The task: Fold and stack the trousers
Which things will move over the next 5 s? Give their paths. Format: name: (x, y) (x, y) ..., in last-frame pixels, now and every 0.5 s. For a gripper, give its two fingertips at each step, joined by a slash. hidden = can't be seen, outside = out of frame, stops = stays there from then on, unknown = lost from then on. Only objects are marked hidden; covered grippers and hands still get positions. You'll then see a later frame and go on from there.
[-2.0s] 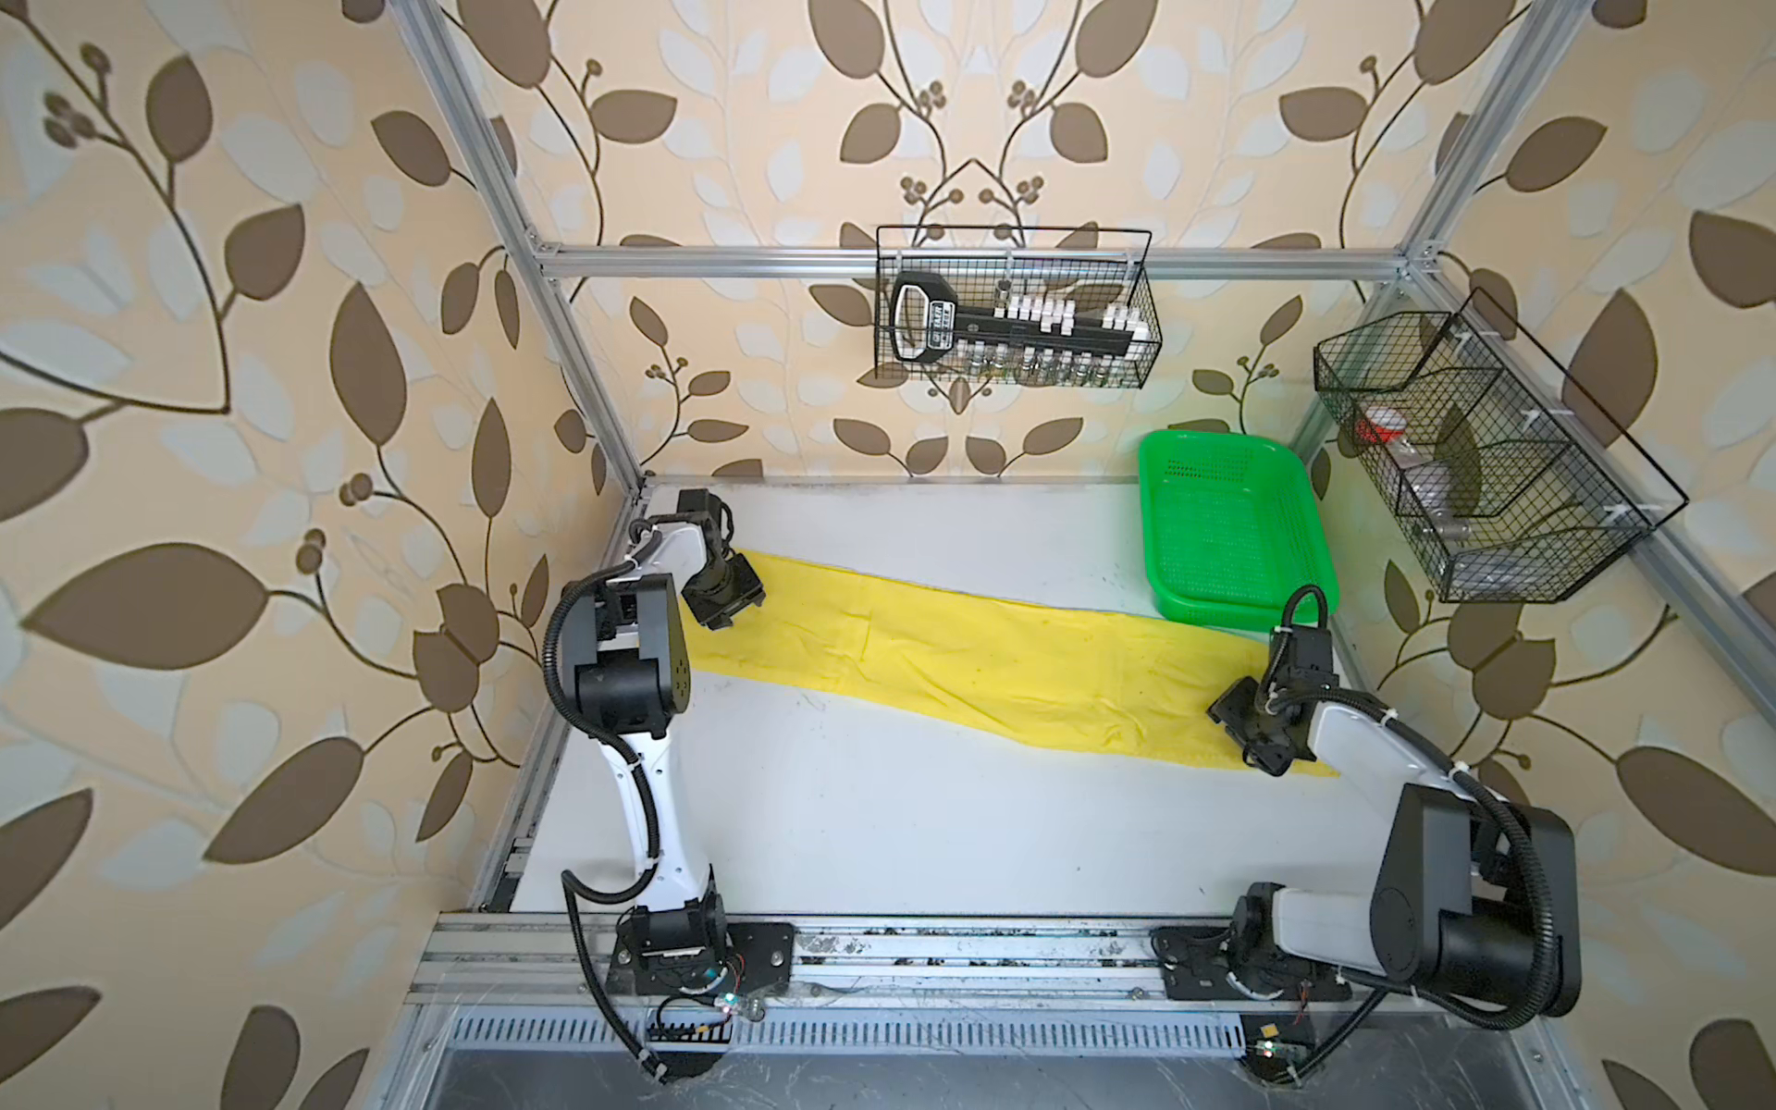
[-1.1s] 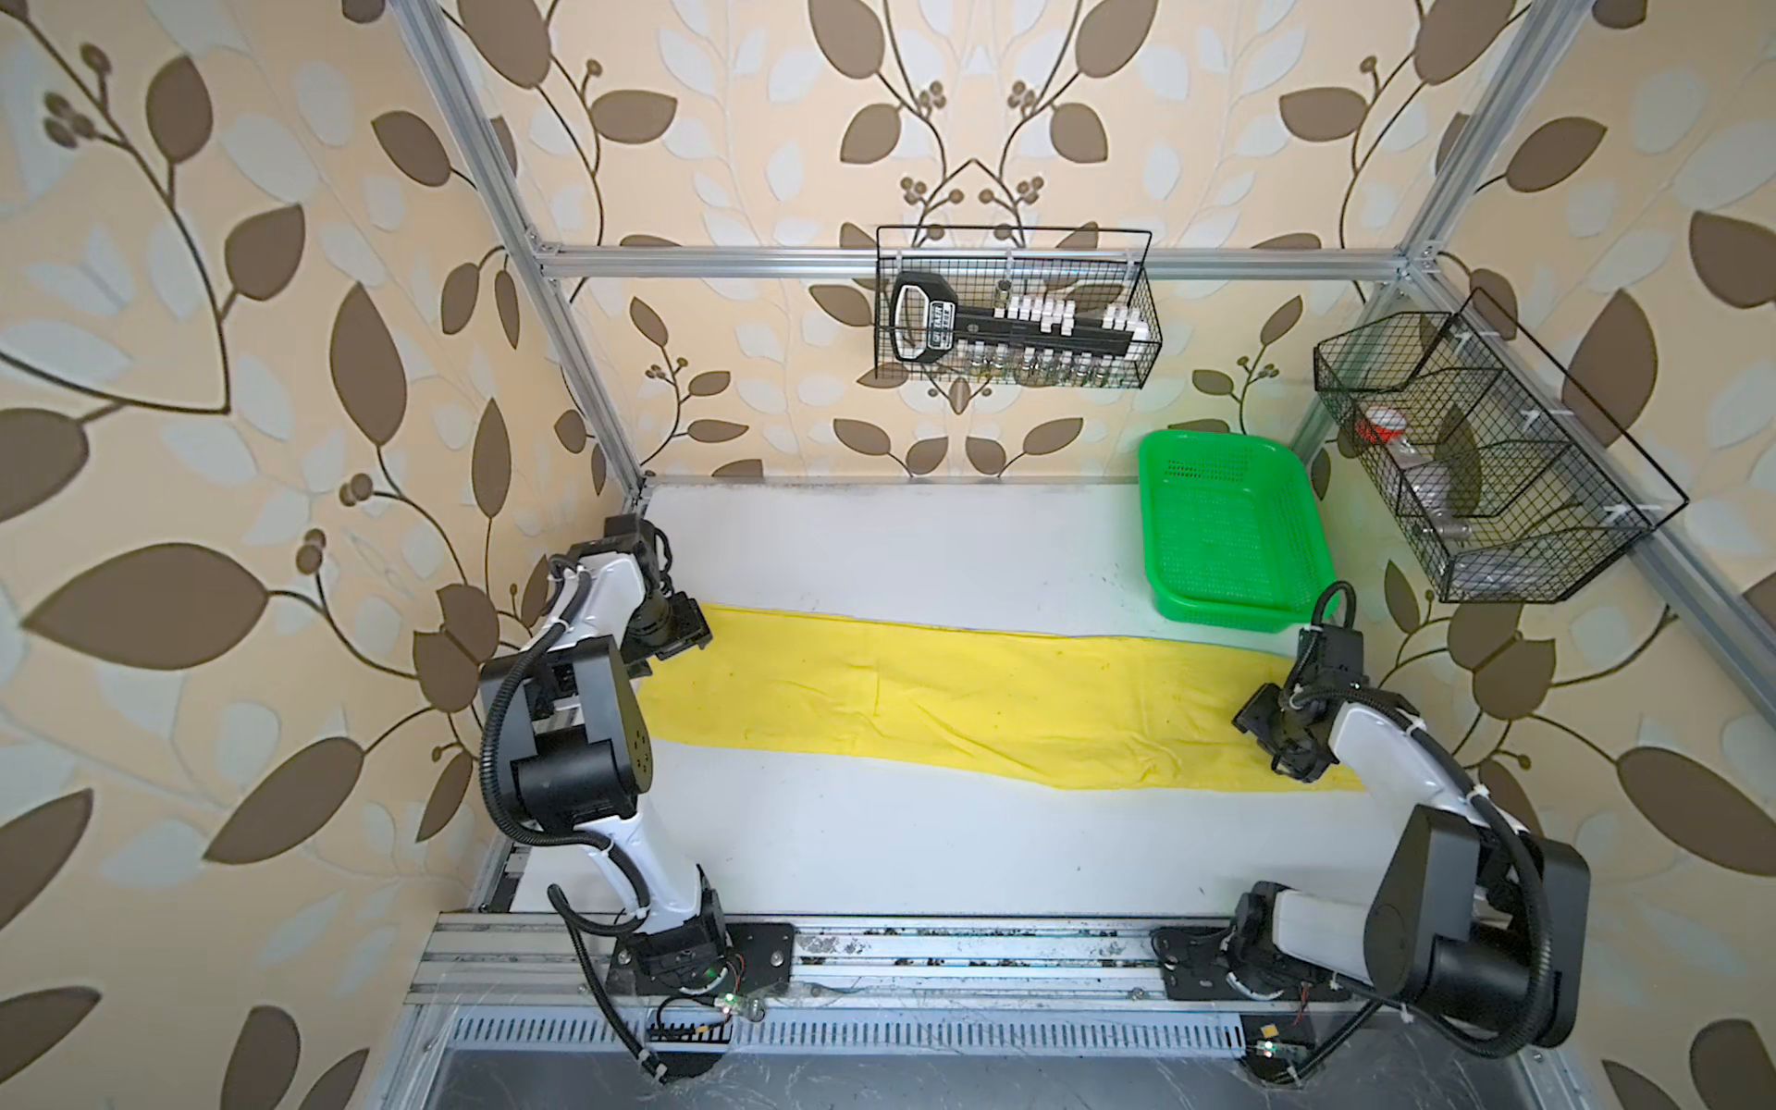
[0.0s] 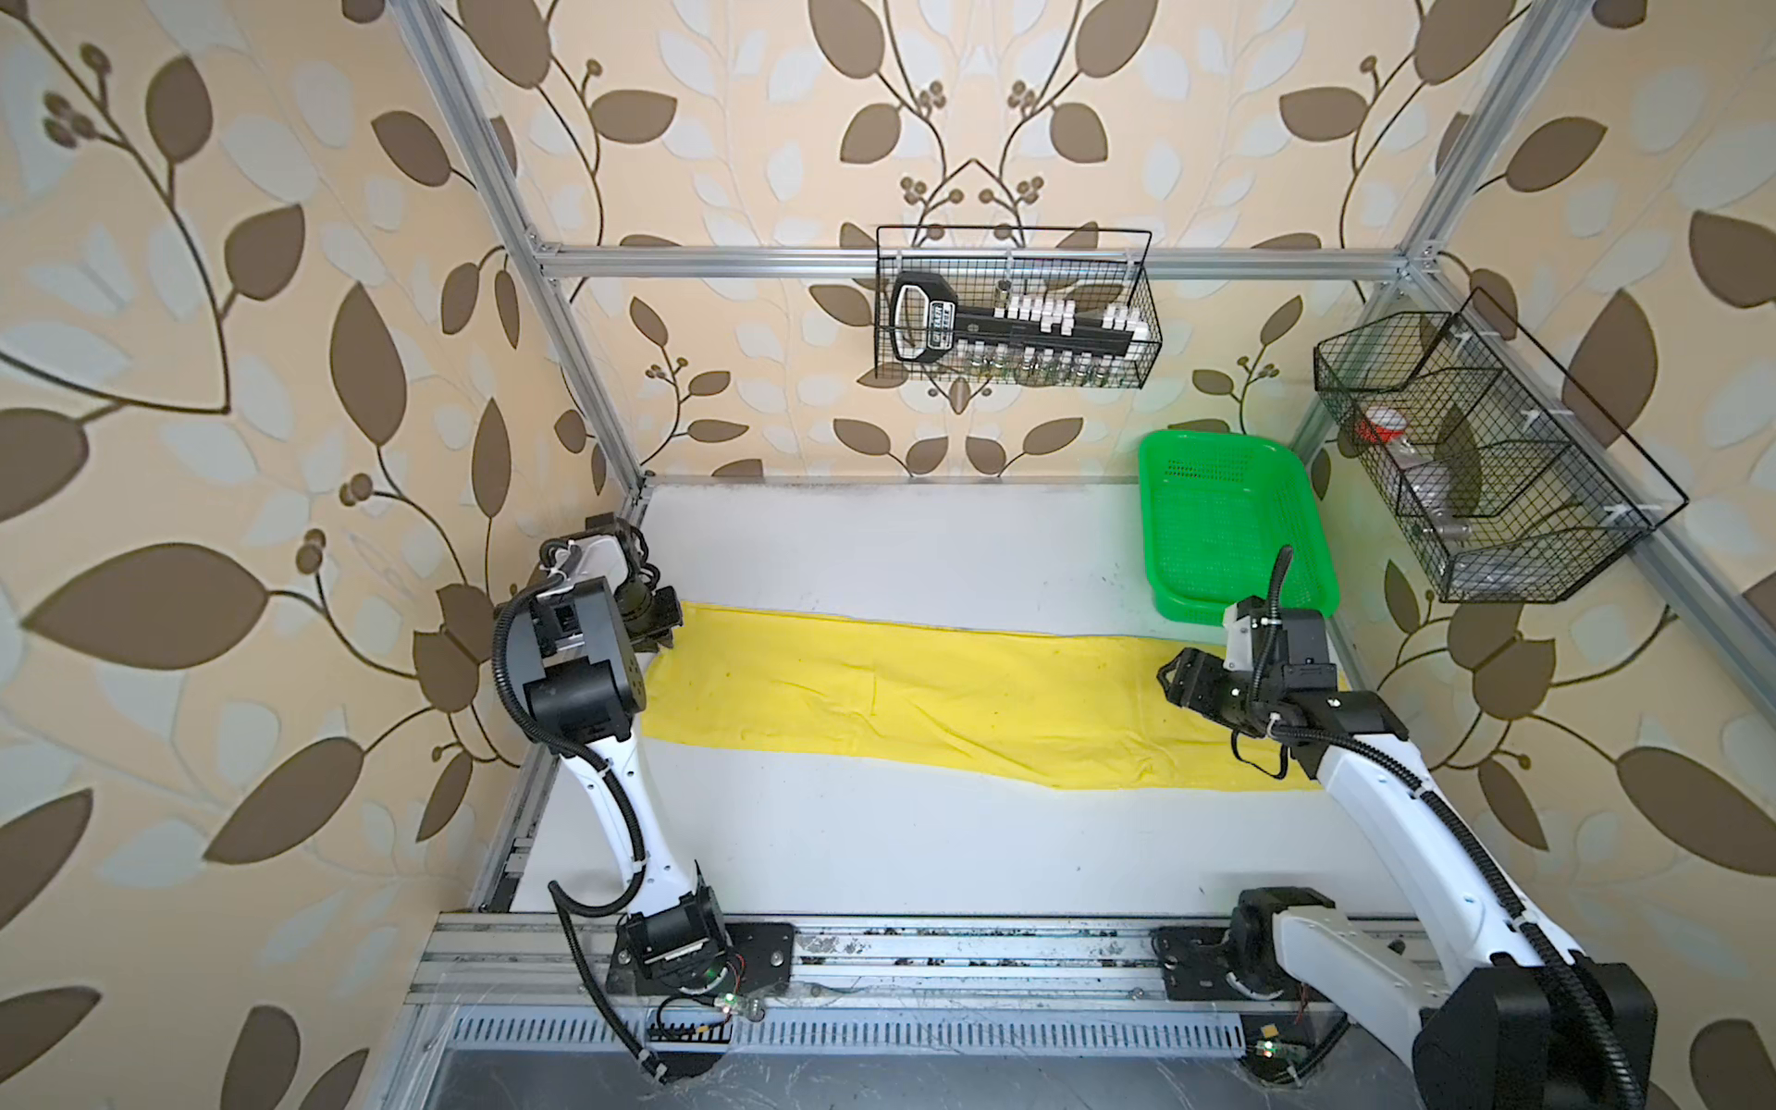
yellow trousers: (988, 699) (988, 708) (1007, 708) (1057, 710) (1082, 712) (1094, 713) stops
left gripper: (641, 655)/(674, 638) (635, 666)/(663, 649) (738, 624)/(755, 616) (902, 647)/(919, 638) (993, 648)/(1010, 640) (1047, 654)/(1065, 647) (1058, 682)/(1082, 677) (1034, 666)/(1082, 661) (905, 705)/(960, 700) (856, 729)/(912, 726) (852, 735)/(905, 735)
right gripper: (1160, 674)/(1174, 702) (1154, 674)/(1168, 702) (1143, 680)/(1160, 708) (1141, 691)/(1157, 719) (1149, 689)/(1166, 720) (1154, 691)/(1171, 721) (1152, 690)/(1169, 721) (1140, 686)/(1159, 719) (1084, 708)/(1102, 732) (1082, 726)/(1097, 744) (1104, 727)/(1116, 744)

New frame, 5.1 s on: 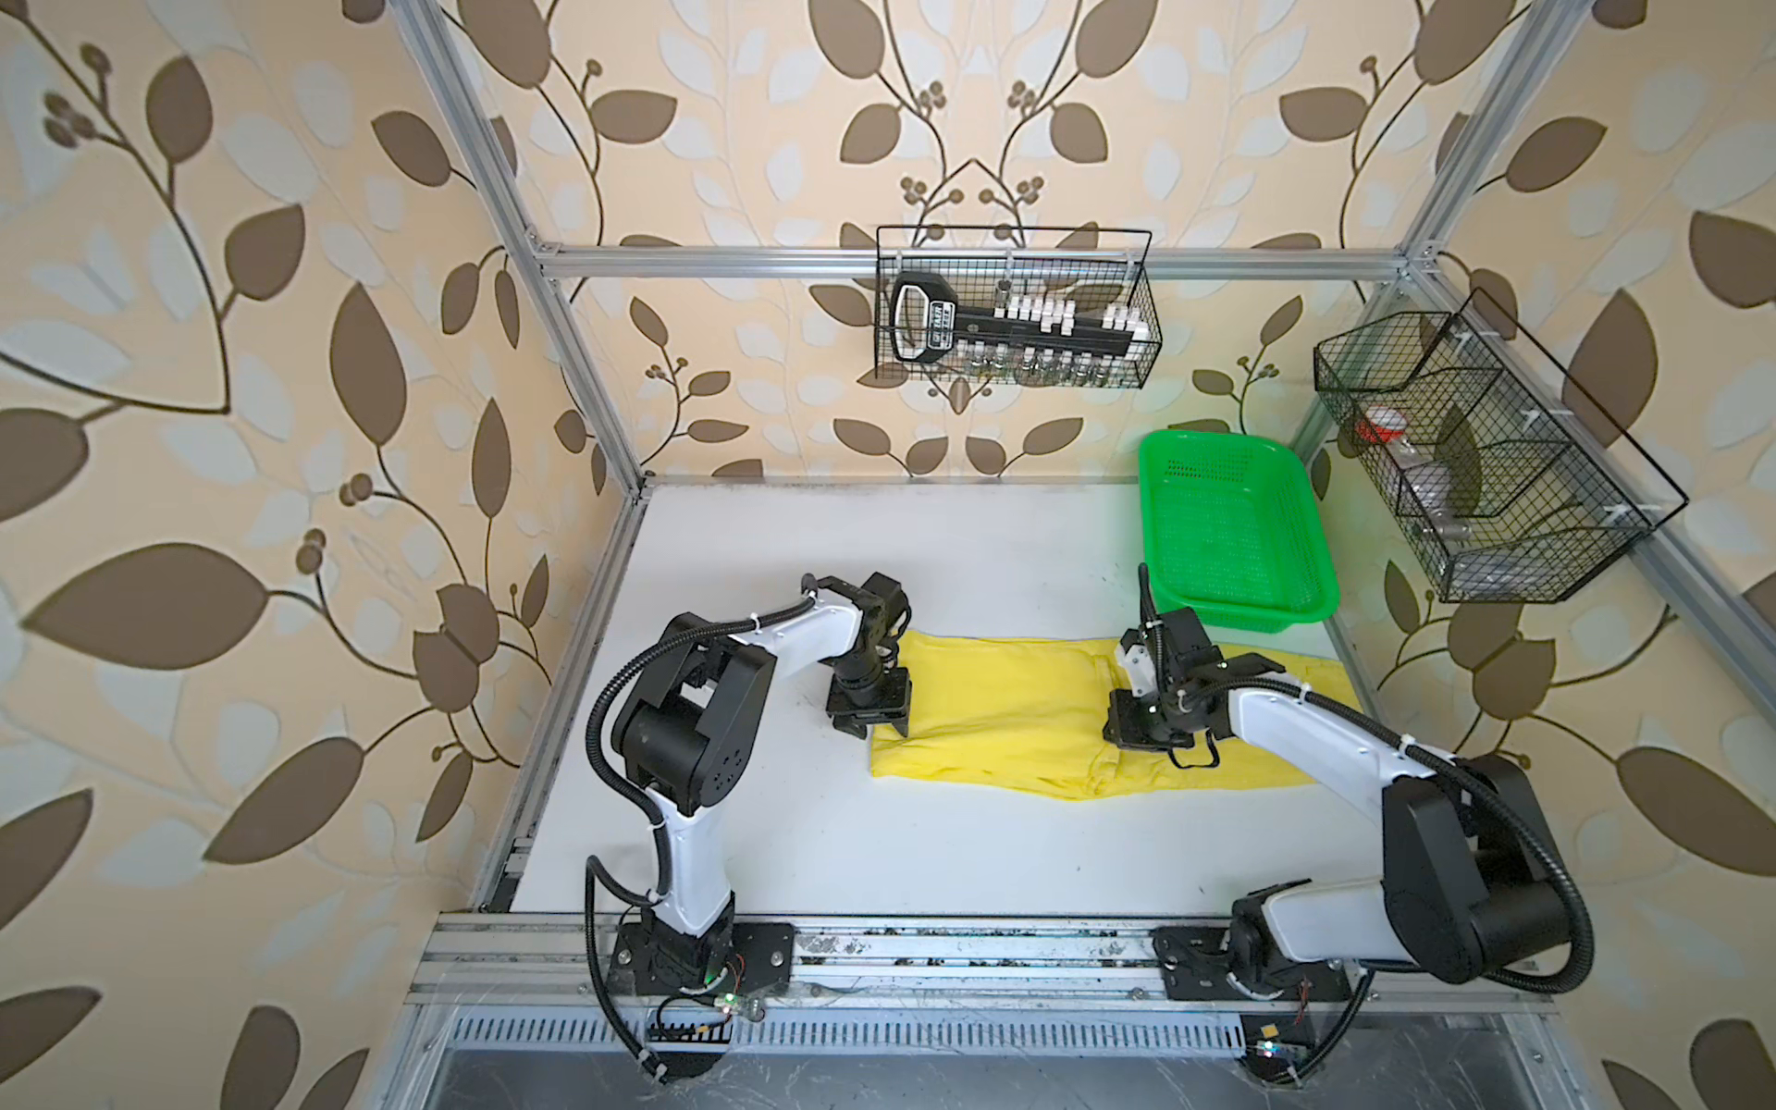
yellow trousers: (1104, 716) (1107, 717) (1114, 719) (1118, 721) (1098, 721) (955, 709) (865, 693) (909, 694) (932, 705) stops
left gripper: (852, 735)/(905, 735) (848, 720)/(902, 721) (848, 721)/(903, 717) (862, 750)/(905, 743) (855, 733)/(874, 729) (730, 682)/(749, 671) (705, 633)/(723, 619) (857, 639)/(876, 627) (963, 673)/(988, 666) (1005, 696)/(1036, 693) (982, 704)/(1029, 701)
right gripper: (1107, 727)/(1118, 744) (1101, 727)/(1112, 748) (1084, 771)/(1095, 796) (1077, 763)/(1091, 791) (1078, 727)/(1098, 755) (1084, 712)/(1104, 740) (1081, 706)/(1104, 734) (1074, 702)/(1099, 731) (1059, 720)/(1084, 743) stops

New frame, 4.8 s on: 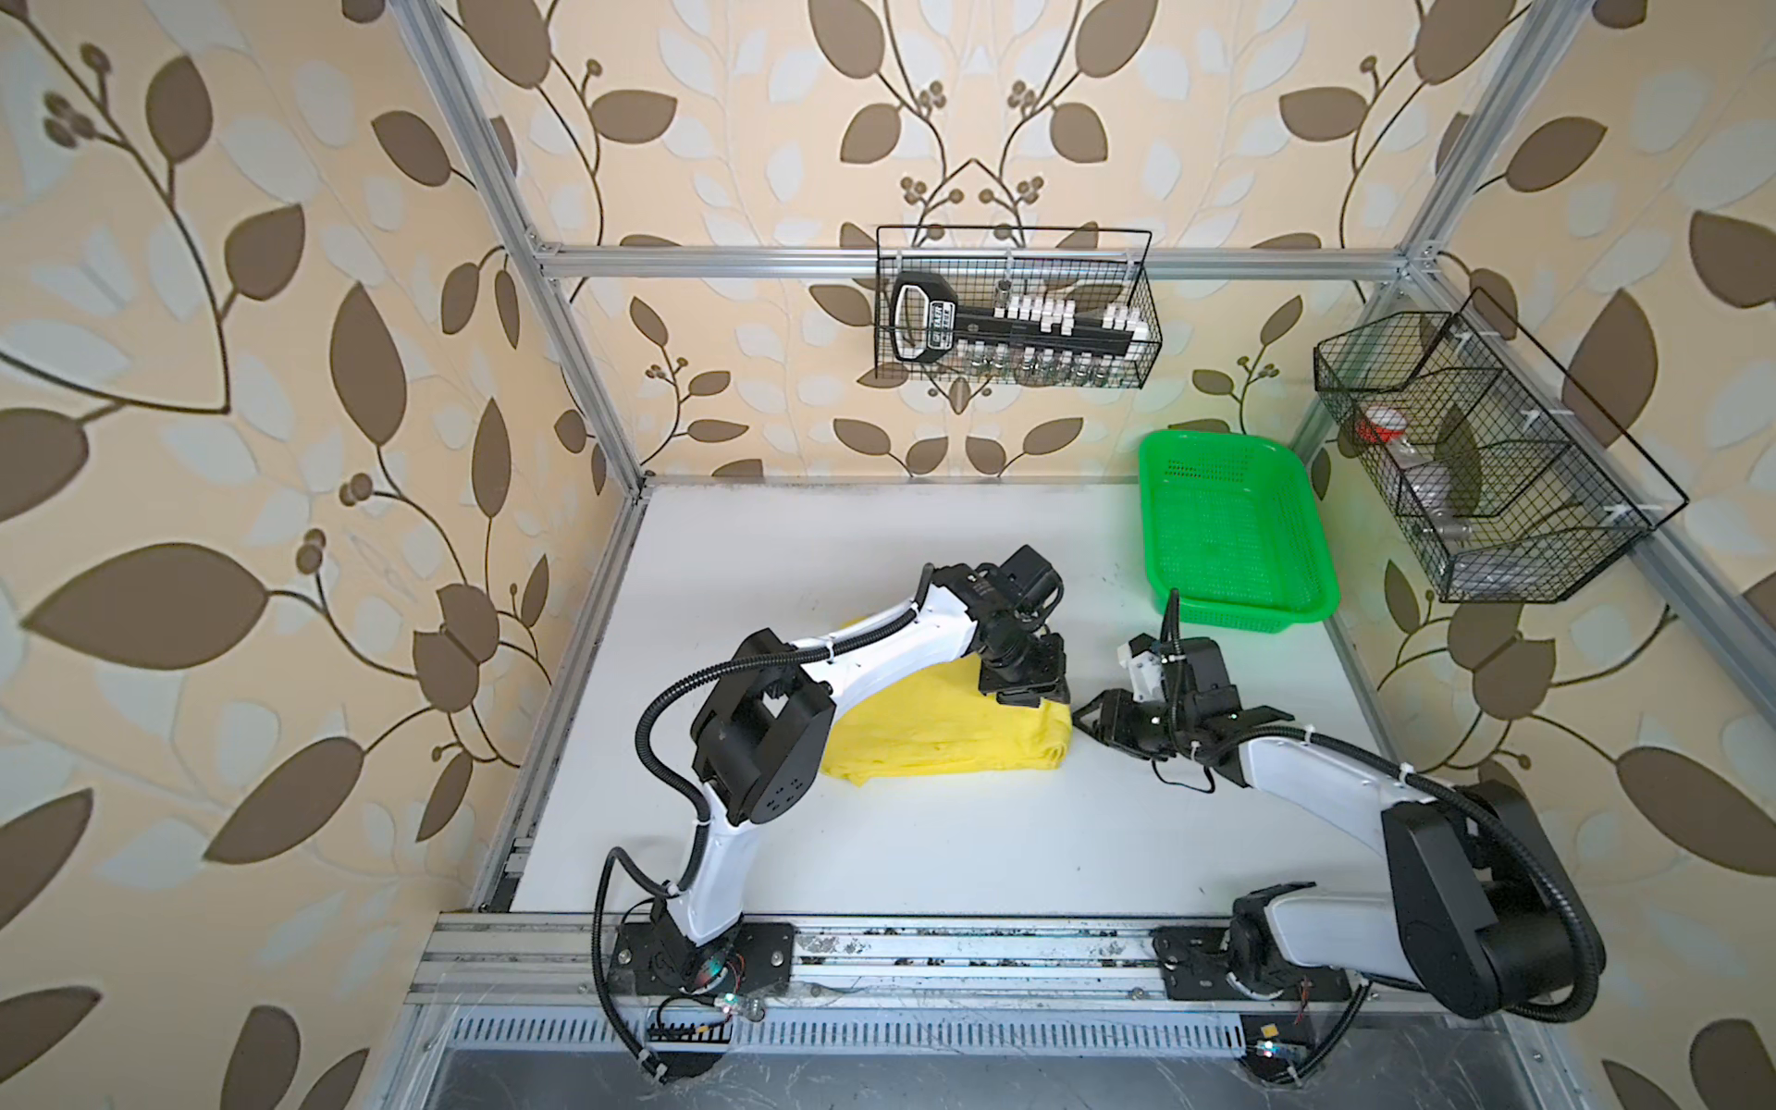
yellow trousers: (943, 702) (943, 700) (943, 699) (945, 701) (942, 698) (935, 691) (955, 663) (967, 642) (994, 591) (1030, 546) (1034, 542)
left gripper: (1018, 705)/(1066, 702) (908, 703)/(957, 698) (866, 741)/(905, 735) (848, 761)/(887, 755) (837, 754)/(874, 750) (830, 730)/(866, 727) (848, 684)/(890, 679) (824, 646)/(876, 637) (769, 655)/(827, 644) stops
right gripper: (1071, 716)/(1096, 741) (1044, 701)/(1069, 728) (1041, 741)/(1066, 763) (1039, 737)/(1066, 765) (1026, 737)/(1050, 768) (1007, 741)/(1024, 771) (974, 703)/(992, 736) (948, 674)/(960, 710) (966, 606)/(969, 638) (1002, 553)/(1008, 584) (1016, 559)/(1026, 588)

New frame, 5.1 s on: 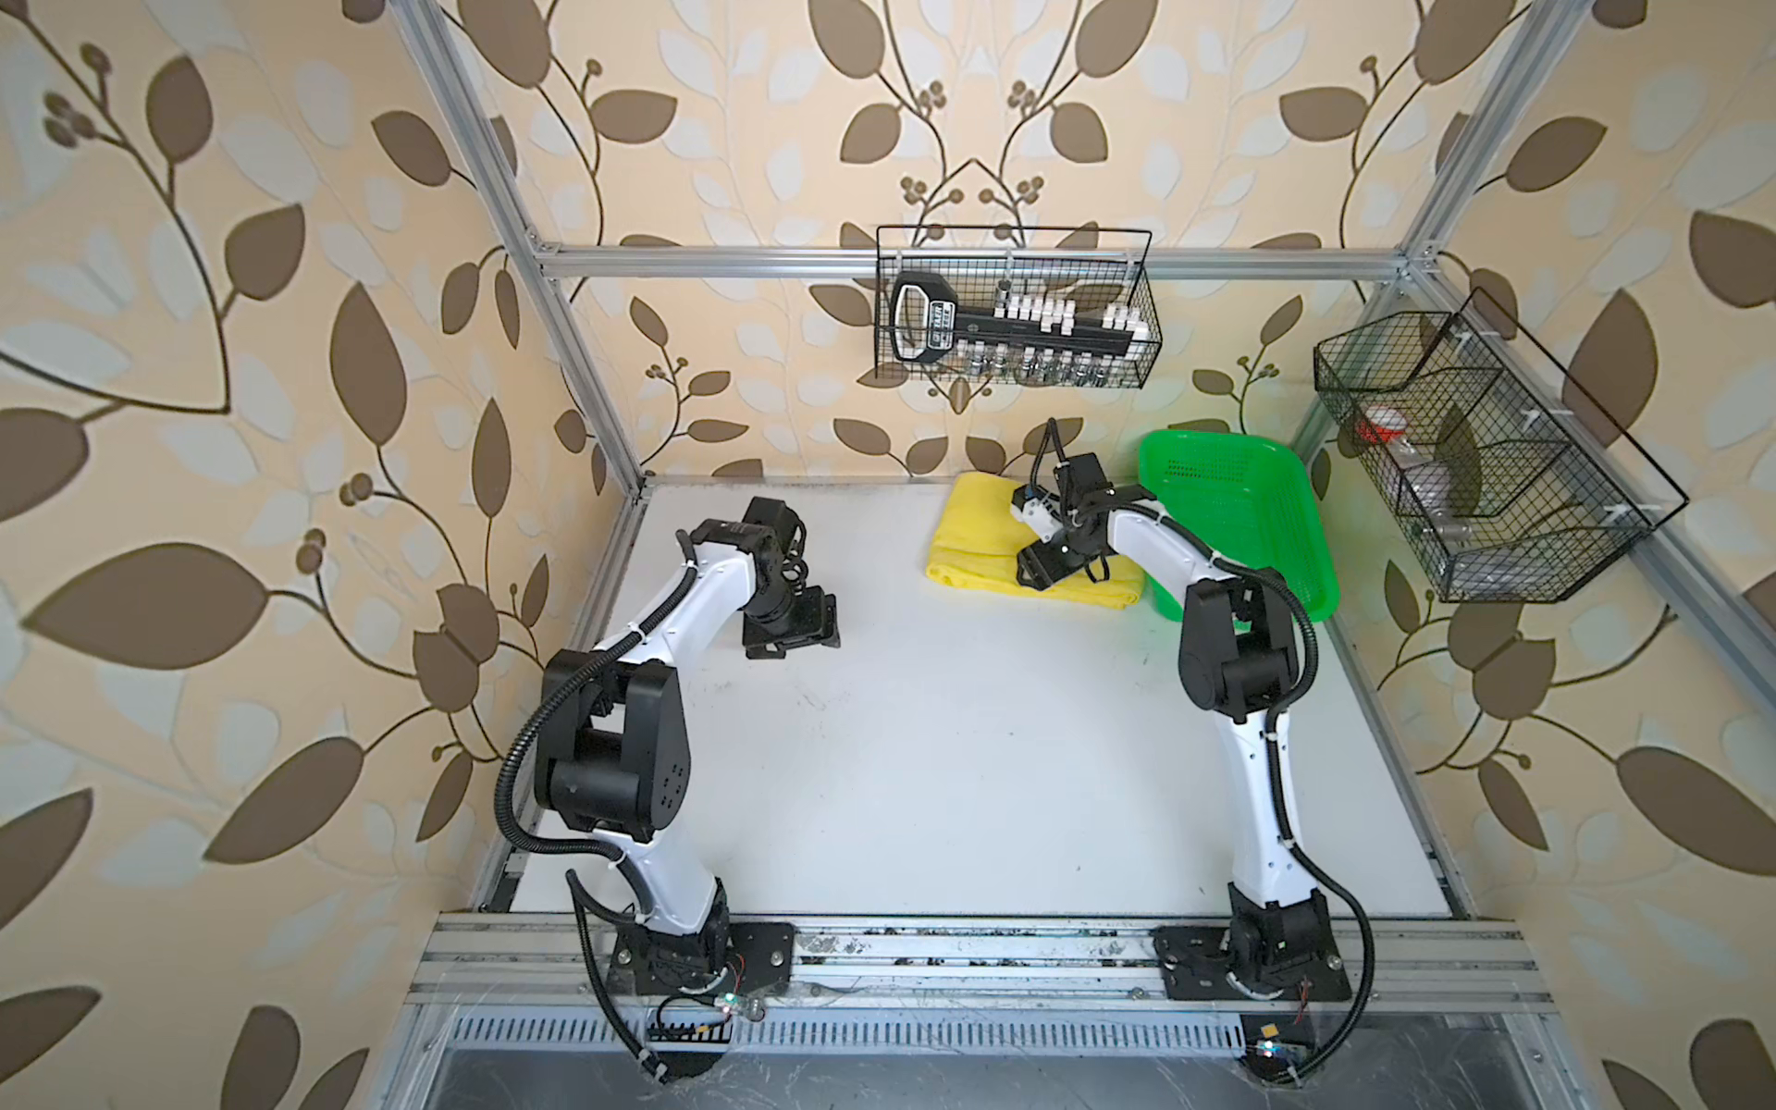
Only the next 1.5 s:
left gripper: (777, 655)/(835, 644) (765, 653)/(826, 641) (739, 663)/(780, 657) (735, 649)/(769, 644)
right gripper: (1018, 561)/(1030, 588) (1037, 577)/(1057, 611) (1129, 644)/(1134, 683) (1157, 666)/(1157, 708)

